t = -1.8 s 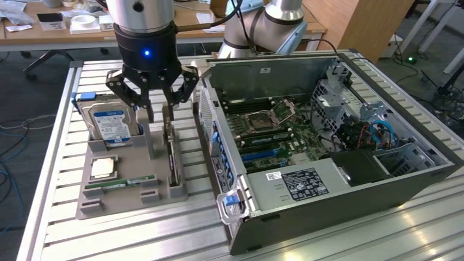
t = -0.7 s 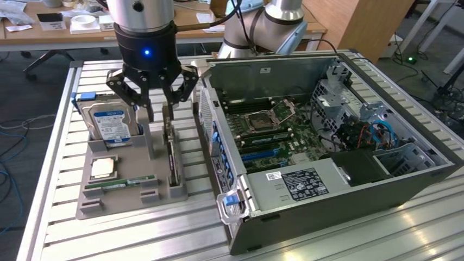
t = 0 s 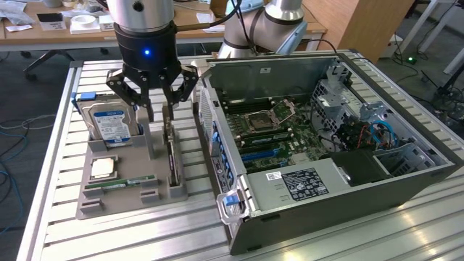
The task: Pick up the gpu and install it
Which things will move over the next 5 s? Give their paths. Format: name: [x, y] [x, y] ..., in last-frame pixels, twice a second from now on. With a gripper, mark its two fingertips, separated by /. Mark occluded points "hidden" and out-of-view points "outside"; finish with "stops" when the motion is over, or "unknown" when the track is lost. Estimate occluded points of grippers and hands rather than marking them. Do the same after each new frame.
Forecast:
gripper: [170, 117]/[152, 118] [170, 119]/[152, 120] [170, 119]/[153, 121] [171, 120]/[153, 122] [171, 122]/[153, 123] [171, 123]/[153, 125] [171, 125]/[153, 126] [171, 128]/[154, 129] stops

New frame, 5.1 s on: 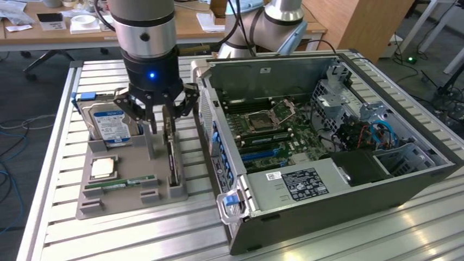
gripper: [172, 129]/[155, 131] [173, 132]/[156, 133] [173, 134]/[156, 136] [173, 135]/[156, 137] [173, 135]/[157, 137] [174, 136]/[157, 137] [174, 138]/[158, 140] [174, 141]/[158, 142] [174, 143]/[158, 144] stops

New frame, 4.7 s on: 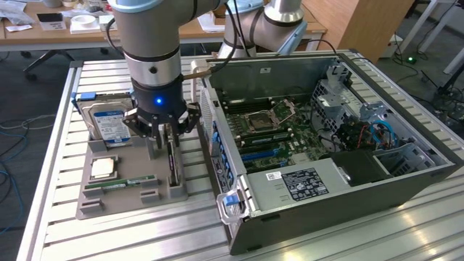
gripper: [176, 144]/[160, 146] [176, 145]/[161, 147] [177, 147]/[161, 149] [177, 149]/[162, 151] [177, 151]/[162, 153] stops

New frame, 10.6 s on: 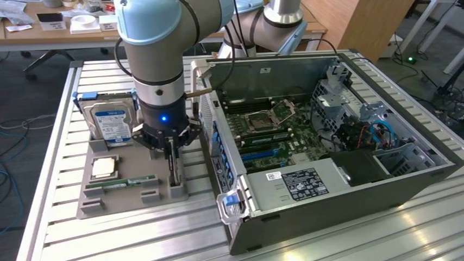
graphics card: [172, 148] [172, 148] [172, 148] [172, 148] [172, 146] [171, 143] [171, 139] [170, 133] [169, 127] [168, 121] [167, 114]
gripper: [175, 155]/[167, 156] [175, 155]/[167, 156] [175, 155]/[167, 156] [175, 155]/[167, 156] [175, 154]/[167, 155] [175, 151]/[167, 152] [174, 147]/[166, 148] [174, 141]/[165, 142] [173, 134]/[164, 135] [172, 128]/[164, 129] [172, 121]/[163, 122]

